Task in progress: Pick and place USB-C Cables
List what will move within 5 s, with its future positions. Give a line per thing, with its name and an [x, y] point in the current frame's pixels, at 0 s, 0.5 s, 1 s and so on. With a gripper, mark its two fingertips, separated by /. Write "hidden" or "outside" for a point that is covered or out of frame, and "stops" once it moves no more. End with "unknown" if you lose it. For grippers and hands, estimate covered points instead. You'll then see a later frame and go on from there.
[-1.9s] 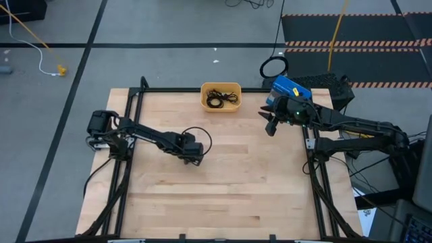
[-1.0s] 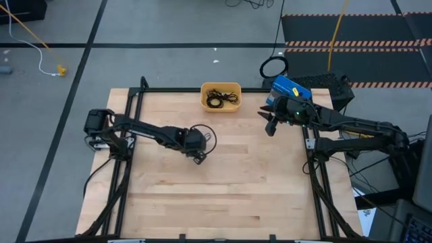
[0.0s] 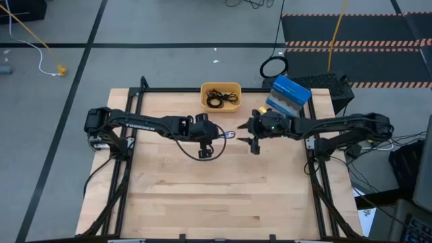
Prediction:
bundled purple USB-C cable: [223, 136] [226, 135] [226, 136] [227, 136] [229, 137] [226, 130] [223, 122] [223, 95] [220, 76] [219, 83] [218, 90]
robot's left gripper: [215, 136]/[215, 137] [218, 135]/[218, 136] [219, 135]/[219, 136] [219, 135]/[219, 136] [219, 135]/[219, 137] [215, 129]/[217, 137] [192, 124]/[195, 132] [180, 119]/[184, 126] stops
robot's right gripper: [237, 137]/[238, 127] [227, 142]/[227, 130] [226, 140]/[226, 133] [226, 138]/[226, 135] [226, 138]/[227, 135] [227, 137]/[227, 134] [228, 122]/[229, 120] [228, 98]/[229, 96] [227, 79]/[228, 76] [220, 82]/[220, 80] [220, 91]/[220, 89]

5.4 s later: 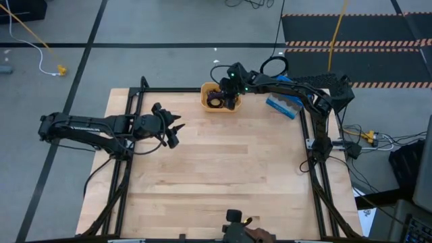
robot's left gripper: [181, 117]/[185, 124] [181, 117]/[185, 124] [181, 116]/[185, 124] [182, 116]/[186, 123] [186, 119]/[189, 126] [188, 123]/[191, 131] [193, 126]/[195, 135] [193, 129]/[193, 130] [193, 132]/[193, 132] [191, 140]/[192, 141] [190, 145]/[190, 146]
robot's right gripper: [220, 95]/[221, 93] [222, 97]/[222, 95] [224, 98]/[225, 93] [224, 106]/[225, 101] [224, 121]/[224, 116] [237, 139]/[237, 138] [252, 145]/[252, 145] [256, 143]/[256, 143] [257, 145]/[257, 145] [259, 147]/[259, 147] [261, 146]/[261, 146]

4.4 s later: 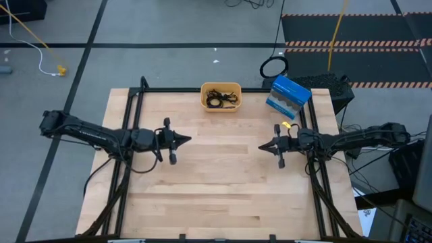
robot's left gripper: [192, 138]/[192, 138] [191, 147]/[191, 147] [188, 144]/[188, 145] [188, 142]/[189, 143] [189, 140]/[189, 141] [189, 140]/[189, 141] [188, 139]/[188, 140] [180, 143]/[180, 144] [176, 146]/[176, 147] [177, 143]/[177, 144] [174, 142]/[174, 143]
robot's right gripper: [258, 147]/[258, 147] [260, 146]/[260, 146] [263, 145]/[263, 145] [266, 148]/[266, 148] [268, 149]/[268, 149] stops

